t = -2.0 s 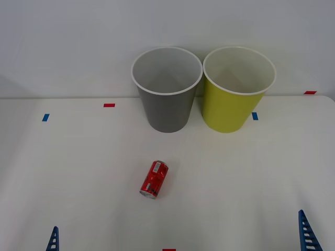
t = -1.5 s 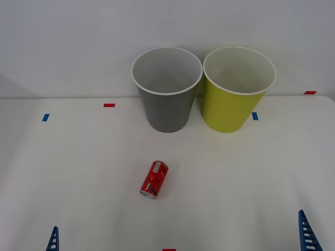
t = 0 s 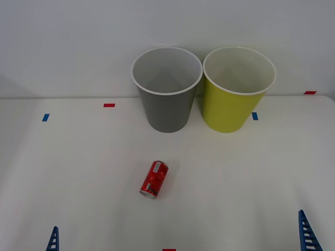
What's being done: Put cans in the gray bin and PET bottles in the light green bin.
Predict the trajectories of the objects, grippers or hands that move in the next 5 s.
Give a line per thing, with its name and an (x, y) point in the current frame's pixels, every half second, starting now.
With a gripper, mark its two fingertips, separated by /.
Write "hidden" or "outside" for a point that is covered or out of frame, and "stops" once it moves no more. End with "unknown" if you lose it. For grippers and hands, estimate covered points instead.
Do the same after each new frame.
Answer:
robot's left gripper: (53, 230)/outside (53, 230)/outside (53, 230)/outside (61, 231)/(12, 226) (78, 226)/(37, 212) (100, 218)/(64, 198) (110, 212)/(80, 188) (125, 211)/(99, 184) (131, 203)/(105, 178) (142, 194)/(113, 174) (150, 191)/(120, 173)

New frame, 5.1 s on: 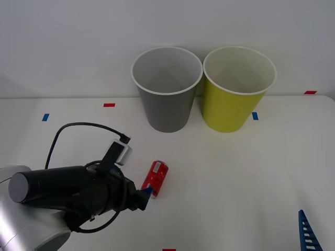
robot's left gripper: (150, 189)/(120, 172) (154, 182)/(123, 168) (157, 180)/(126, 166) (161, 180)/(129, 169) (169, 175)/(139, 163) (173, 174)/(143, 164) (172, 179)/(142, 170) (174, 178)/(144, 170) (172, 179)/(142, 170) (173, 179)/(143, 170) (165, 177)/(150, 172)

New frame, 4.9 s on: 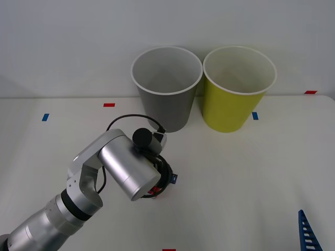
red soda can: (154, 179) (154, 179) (151, 165) (148, 150) (140, 130) (122, 89) (112, 48) (119, 26) (139, 17) (159, 7) (167, 9)
robot's left gripper: (169, 178)/(147, 171) (158, 174)/(158, 174) (163, 165)/(162, 164) (159, 145)/(158, 144) (146, 124)/(145, 124) (133, 84)/(132, 84) (121, 38)/(120, 37) outside outside outside outside

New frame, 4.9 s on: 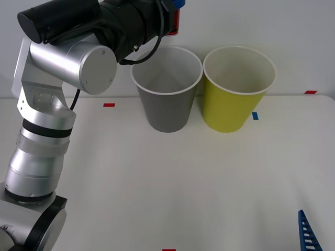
red soda can: (167, 7) (169, 18) (180, 21) (178, 29) (172, 29) (171, 38) (170, 86) hidden hidden hidden hidden
robot's left gripper: outside (175, 8)/(174, 8) (186, 11)/(185, 11) (184, 21)/(183, 21) (177, 21)/(176, 20) (182, 22)/(174, 19) (195, 25)/(158, 12) (195, 25)/(158, 12) (180, 34)/(143, 20) (151, 48)/(113, 35) (125, 75)/(85, 62)

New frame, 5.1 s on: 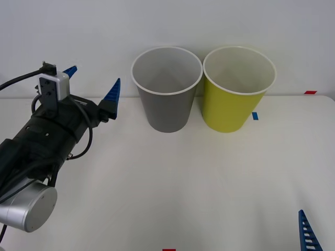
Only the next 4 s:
robot's left gripper: (116, 83)/(76, 71) (97, 109)/(55, 100) (84, 127)/(42, 120) (68, 153)/(22, 148) (65, 183)/(17, 178) (58, 213)/(7, 208) (56, 230)/(2, 227) (57, 233)/(3, 231) (57, 233)/(3, 231)

